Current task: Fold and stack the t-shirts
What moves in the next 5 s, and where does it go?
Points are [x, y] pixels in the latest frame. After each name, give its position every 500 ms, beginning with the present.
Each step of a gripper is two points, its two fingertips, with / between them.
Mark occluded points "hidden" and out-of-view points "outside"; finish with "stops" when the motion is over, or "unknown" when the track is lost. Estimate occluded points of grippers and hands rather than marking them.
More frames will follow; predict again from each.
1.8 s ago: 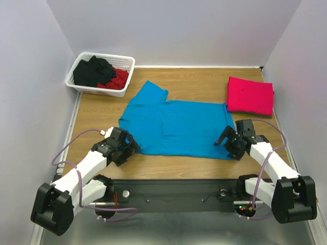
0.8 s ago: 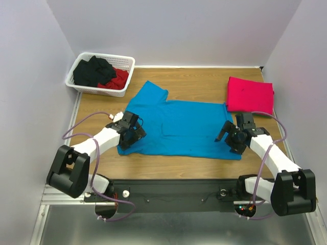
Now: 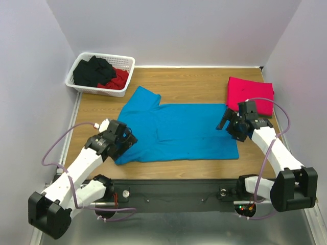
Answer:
robot's left gripper: [122, 153]/[136, 141] [139, 90]/[156, 86] [135, 84]/[149, 82] [136, 86]/[147, 83] [142, 86]/[142, 86] [140, 89]/[140, 89] [139, 91]/[139, 91] [138, 92]/[138, 92] [137, 92]/[137, 92] [137, 99]/[137, 99] [133, 112]/[133, 112]
robot's right gripper: [217, 128]/[232, 136] [215, 110]/[230, 118] [212, 114]/[227, 121] [212, 113]/[226, 120] [212, 114]/[226, 121] [209, 100]/[223, 106] [209, 100]/[221, 104] [214, 102]/[221, 105] [218, 104]/[218, 104] [219, 107]/[219, 107] [222, 114]/[222, 114]

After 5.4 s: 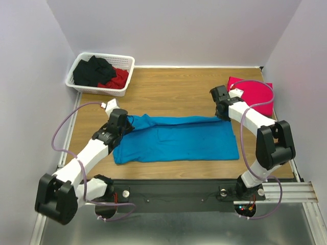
blue t-shirt: [176, 139] [176, 140] [176, 141] [176, 141] [176, 141] [176, 141] [176, 141] [177, 138] [176, 128] [170, 128] [170, 127]
robot's left gripper: [130, 124]/[130, 124] [128, 134]/[128, 134] [126, 151]/[138, 141] [134, 132]/[148, 123] [145, 137]/[160, 131] [152, 150]/[167, 145] [140, 134]/[155, 126] [150, 119]/[165, 114] [171, 93]/[184, 90] [170, 91]/[183, 86] [175, 87]/[189, 83]
robot's right gripper: [225, 118]/[225, 118] [227, 123]/[227, 123] [223, 131]/[233, 136] [212, 123]/[227, 129] [206, 121]/[221, 127] [207, 119]/[221, 124] [205, 119]/[220, 124] [205, 130]/[219, 136] [177, 155]/[191, 159] [169, 168]/[184, 169] [170, 158]/[185, 158]

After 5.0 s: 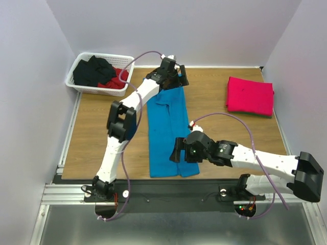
blue t-shirt: [170, 127] [169, 127] [169, 127] [169, 127] [169, 127] [169, 124] [168, 115] [168, 108] stops
robot's left gripper: [175, 87]/[189, 83] [153, 132]/[169, 128] [145, 175]/[158, 168] [152, 172]/[155, 170] [154, 170]/[154, 170] [155, 166]/[155, 166] [157, 138]/[157, 138] [149, 119]/[149, 119] [151, 112]/[151, 112] [144, 113]/[156, 108] [142, 115]/[156, 109]
robot's right gripper: [170, 158]/[186, 158] [184, 162]/[201, 163] [189, 168]/[206, 171] [189, 169]/[201, 173] [193, 170]/[197, 172] [191, 160]/[191, 160] [188, 128]/[188, 128] [185, 110]/[185, 110] [185, 104]/[185, 104] [184, 103]/[187, 103] [180, 109]/[183, 110]

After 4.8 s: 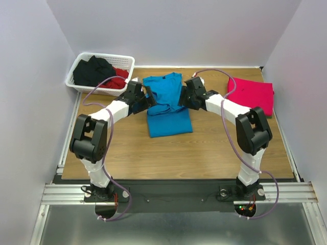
blue t-shirt: [168, 106] [168, 106] [168, 106] [168, 106] [168, 106] [168, 106] [167, 107] [164, 122] [162, 128] stops
robot's left gripper: [144, 109]/[157, 104] [140, 140]/[154, 134] [137, 145]/[150, 137] [135, 145]/[148, 137] [143, 139]/[155, 132] [151, 135]/[153, 134] [154, 135]/[154, 135] [161, 150]/[161, 150] [160, 150]/[160, 150] [155, 159]/[155, 159] [155, 160]/[155, 160]
robot's right gripper: [179, 104]/[189, 107] [173, 116]/[174, 116] [170, 107]/[170, 107] [171, 98]/[177, 99] [187, 118]/[202, 121] [189, 128]/[198, 130] [190, 133]/[192, 133] [200, 139]/[200, 139] [197, 134]/[199, 135] [194, 155]/[199, 156] [191, 155]/[194, 155]

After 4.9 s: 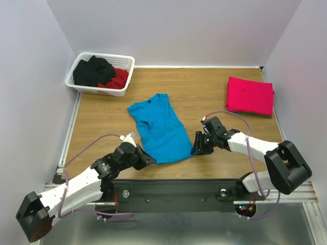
blue t-shirt: [161, 130] [162, 131] [160, 124] [157, 117] [156, 114] [156, 113] [156, 113] [155, 113] [155, 113] [151, 114] [167, 112]
robot's left gripper: [155, 160]/[155, 160] [156, 161]/[156, 161] [155, 147]/[155, 147] [143, 128]/[143, 128] [137, 117]/[137, 117] [132, 111]/[132, 111] [125, 114]/[137, 105] [124, 118]/[136, 109] [117, 128]/[129, 118] [116, 132]/[128, 121] [114, 134]/[126, 123]
robot's right gripper: [190, 154]/[195, 155] [195, 156]/[195, 156] [188, 127]/[188, 127] [178, 102]/[178, 102] [173, 92]/[173, 92] [169, 89]/[169, 89] [162, 92]/[170, 92] [165, 101]/[177, 98] [166, 105]/[175, 102] [162, 108]/[166, 107] [179, 107]/[179, 107]

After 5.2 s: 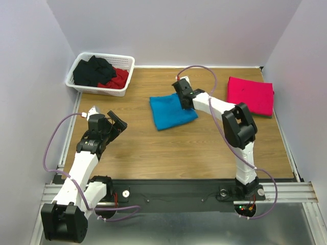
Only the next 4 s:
blue t-shirt: [172, 111] [208, 101] [227, 94] [235, 89] [242, 87] [246, 92] [248, 95] stops
robot's left gripper: [114, 135]/[126, 124] [113, 135]/[126, 124] [113, 134]/[126, 124] [114, 134]/[126, 124] [114, 134]/[126, 124] [114, 135]/[126, 124] [114, 135]/[126, 124] [114, 135]/[126, 124] [123, 134]/[135, 124]
robot's right gripper: [190, 104]/[190, 104] [223, 90]/[223, 90] [241, 81]/[241, 81] [246, 72]/[246, 72] [258, 73]/[258, 73] [265, 81]/[265, 81] [269, 90]/[269, 90] [259, 83]/[276, 88] [218, 106]/[234, 110]

